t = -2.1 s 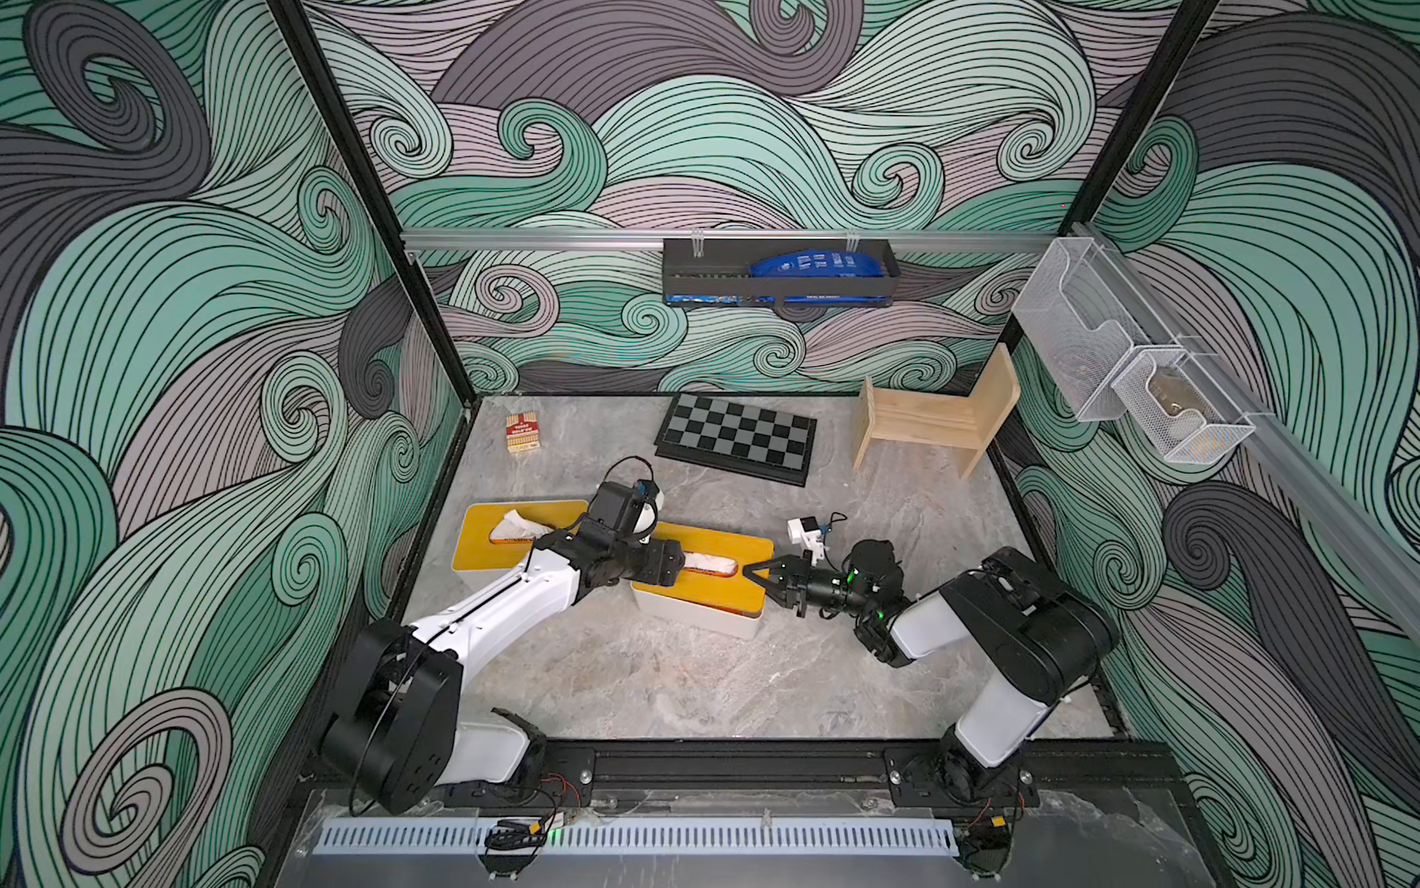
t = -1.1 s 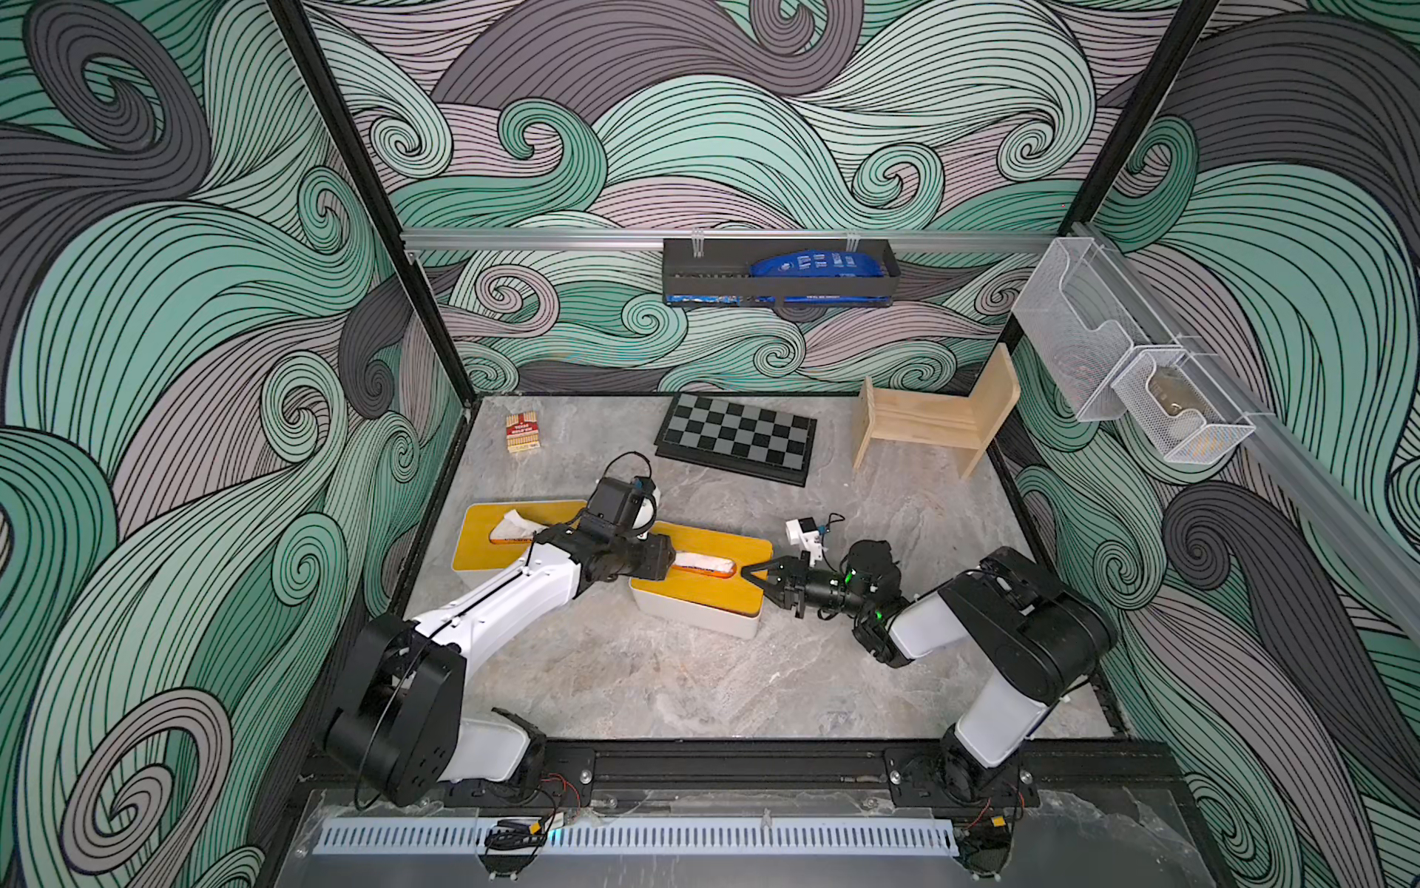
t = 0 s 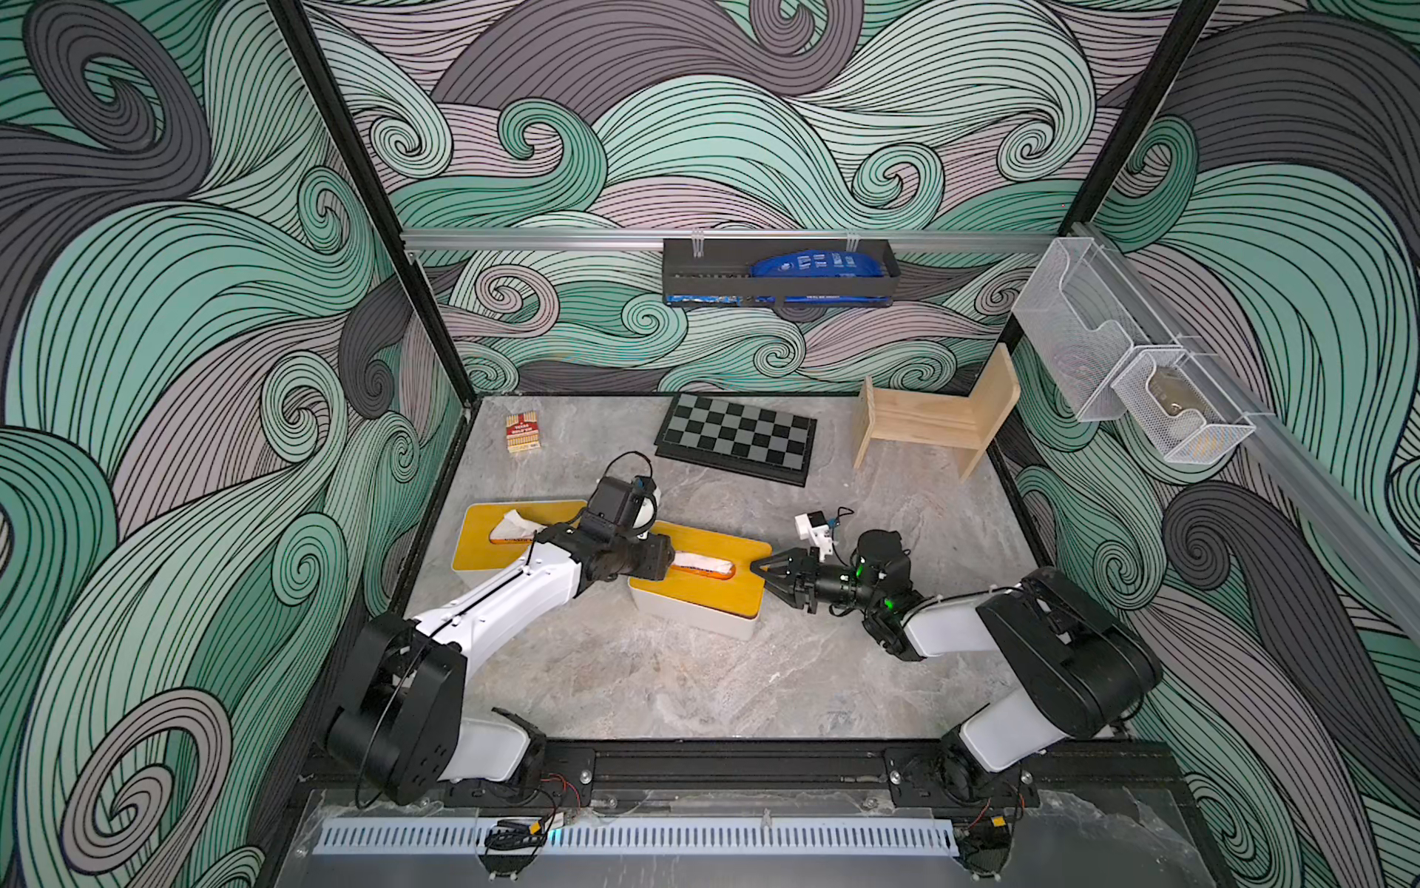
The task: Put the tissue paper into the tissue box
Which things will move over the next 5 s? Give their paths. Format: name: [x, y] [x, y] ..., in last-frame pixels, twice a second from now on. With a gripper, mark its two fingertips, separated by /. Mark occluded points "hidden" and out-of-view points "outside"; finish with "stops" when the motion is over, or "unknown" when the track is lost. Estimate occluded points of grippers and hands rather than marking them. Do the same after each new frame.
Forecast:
left gripper: [666, 577]/[674, 553] [666, 577]/[674, 553] [666, 577]/[674, 553] [666, 577]/[674, 553] [666, 577]/[674, 553] [668, 577]/[677, 553] [664, 570]/[682, 535] [677, 577]/[698, 537] [703, 593]/[718, 558] stops
right gripper: [750, 564]/[763, 579] [774, 555]/[783, 571] [767, 559]/[777, 574] [759, 564]/[770, 577] [759, 567]/[770, 579] [759, 566]/[768, 577] [767, 541]/[786, 565] [780, 528]/[804, 562] [793, 532]/[818, 572] stops

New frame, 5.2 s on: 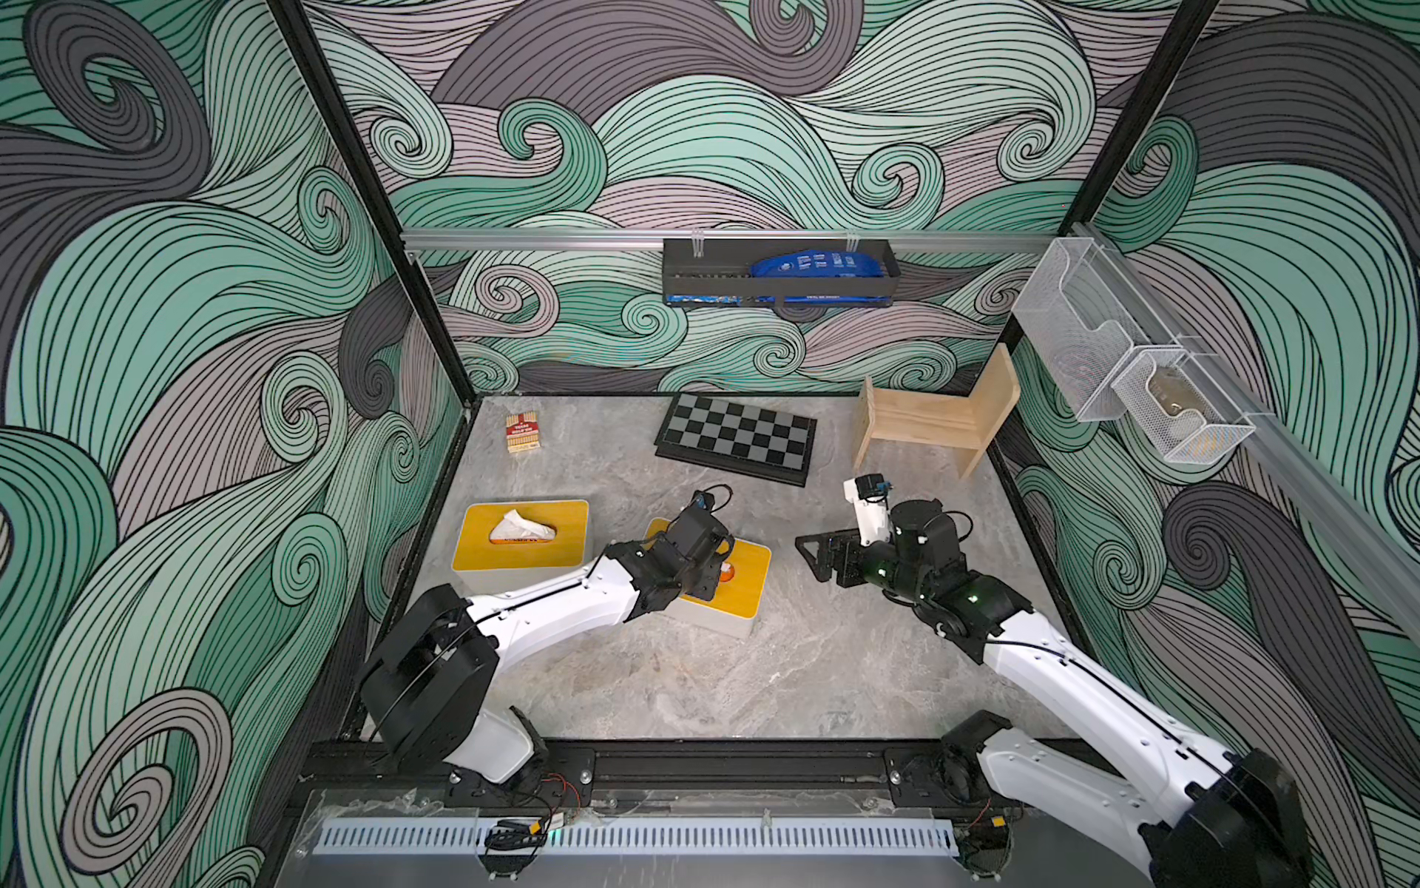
left gripper: [708, 591]/[723, 557] [710, 588]/[725, 555] [712, 588]/[725, 555] [713, 588]/[726, 555] [714, 588]/[727, 555] [717, 587]/[730, 554] [725, 584]/[740, 549] [720, 589]/[735, 554] [710, 596]/[725, 560] [701, 599]/[715, 563] [684, 592]/[694, 555]

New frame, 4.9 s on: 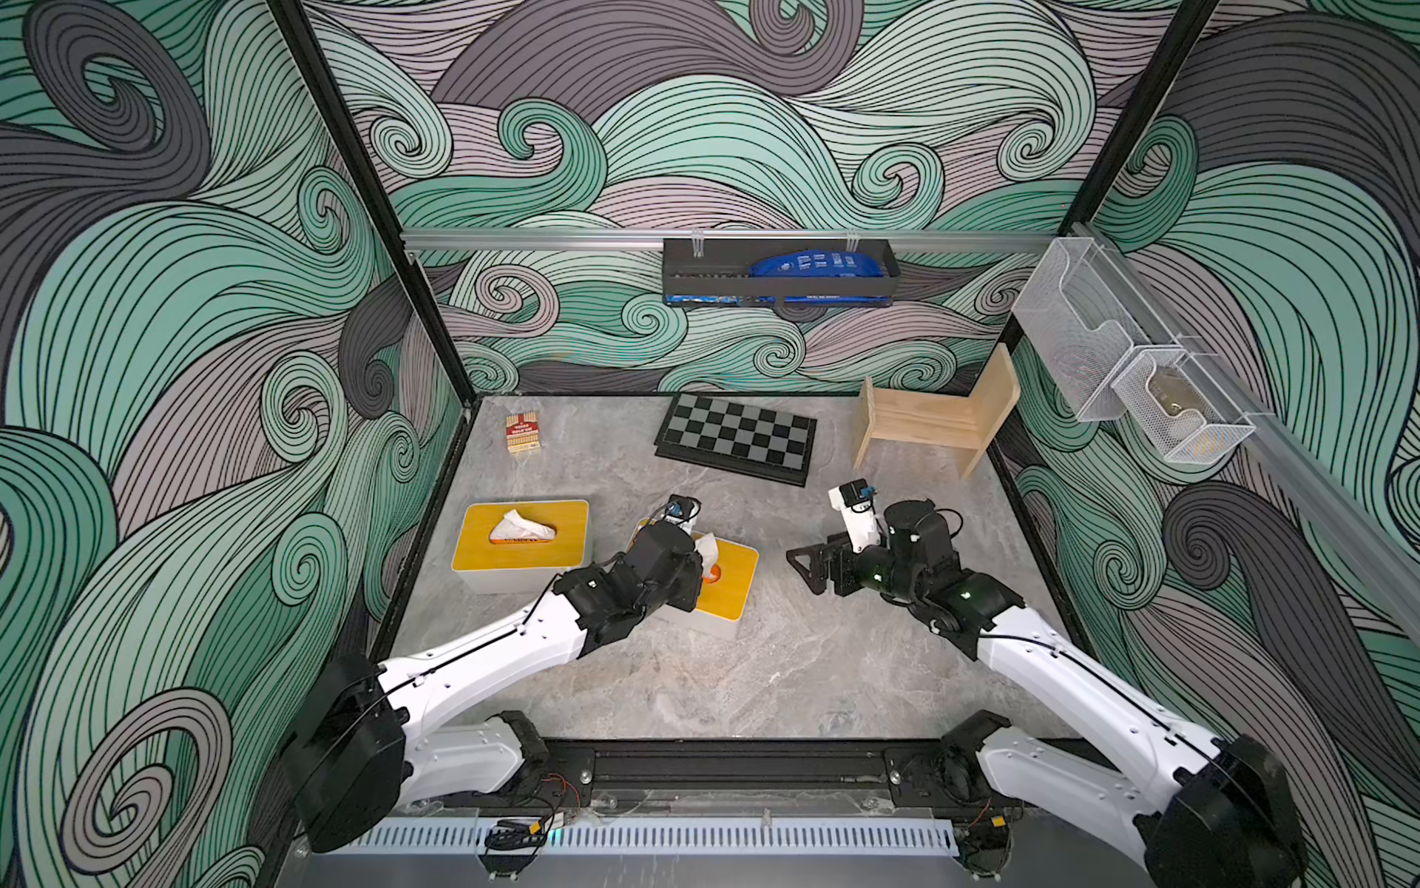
left gripper: [692, 597]/[701, 562] [653, 573]/[663, 528] [622, 554]/[634, 504] [627, 562]/[640, 515] [628, 566]/[641, 519] [625, 569]/[638, 520] [621, 571]/[633, 520] stops
right gripper: [785, 553]/[814, 593] [732, 549]/[764, 578] [689, 547]/[722, 567] [686, 554]/[714, 570] [689, 564]/[717, 579] [686, 575]/[718, 595] [676, 576]/[711, 597] [664, 558]/[694, 576] [666, 538]/[685, 553] [678, 551]/[694, 560] [690, 566]/[699, 571]

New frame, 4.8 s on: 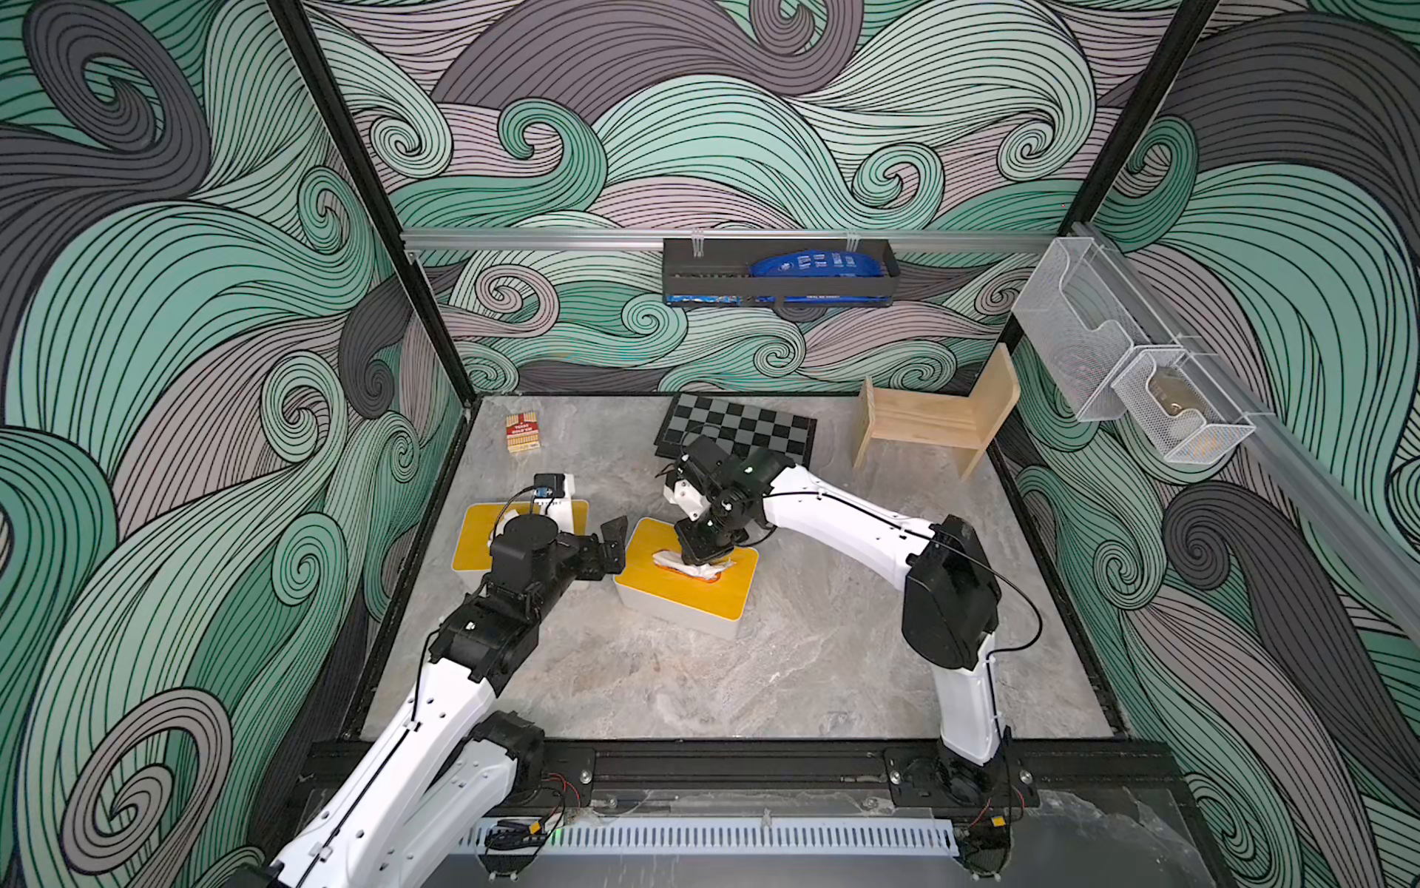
yellow slotted lid: [688, 568] [688, 568] [688, 568] [688, 568] [688, 568] [690, 566] [695, 561] [699, 557] [711, 552] [723, 547] [725, 546]
white tissue box: [688, 582] [688, 582] [688, 582] [688, 582] [688, 582] [690, 579] [695, 575] [699, 571] [711, 566] [723, 562] [725, 562]
tissue paper pack: [690, 568] [690, 568] [692, 573] [694, 566] [696, 560] [699, 555] [703, 550] [708, 546] [718, 541] [728, 536] [730, 535]
left gripper: [615, 571]/[626, 517] [615, 571]/[626, 517] [615, 571]/[626, 517] [626, 575]/[640, 525] [637, 580]/[655, 532] [645, 584]/[664, 539] [651, 587]/[669, 545] [657, 591]/[674, 551] [650, 567]/[658, 520] [643, 544]/[642, 490] [616, 541]/[607, 484]
right gripper: [686, 559]/[699, 564] [688, 568]/[697, 573] [670, 586]/[679, 593] [701, 606]/[723, 630] [731, 627]/[768, 667] [738, 630]/[777, 676] [730, 621]/[764, 667] [721, 613]/[750, 657] [769, 572]/[789, 624] [818, 532]/[829, 591] [904, 504]/[890, 555]

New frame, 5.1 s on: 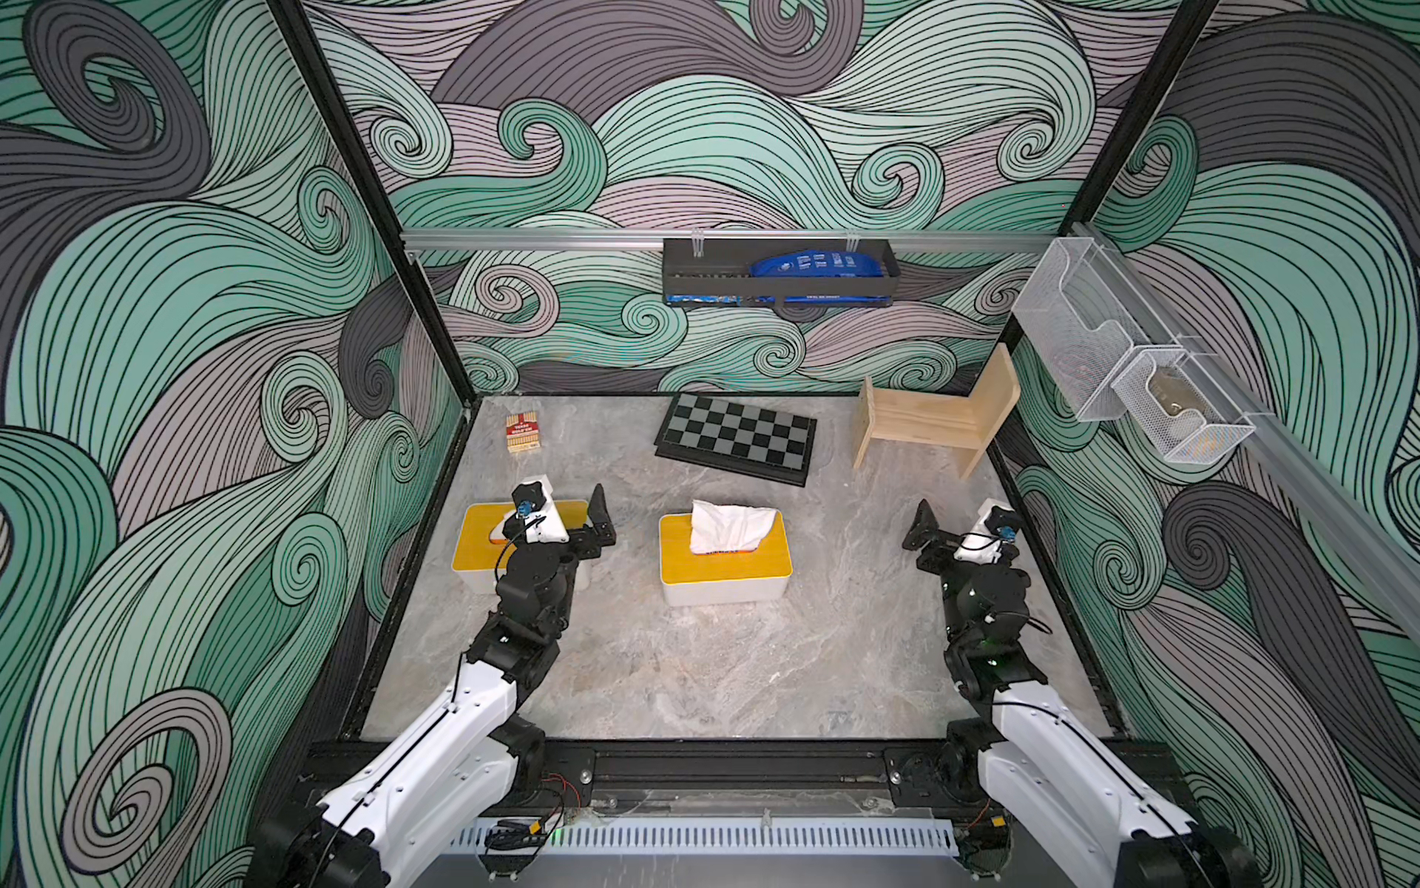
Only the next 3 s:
left gripper: [610, 542]/[599, 484] [581, 559]/[564, 511] [583, 567]/[566, 518] [590, 559]/[575, 508] stops

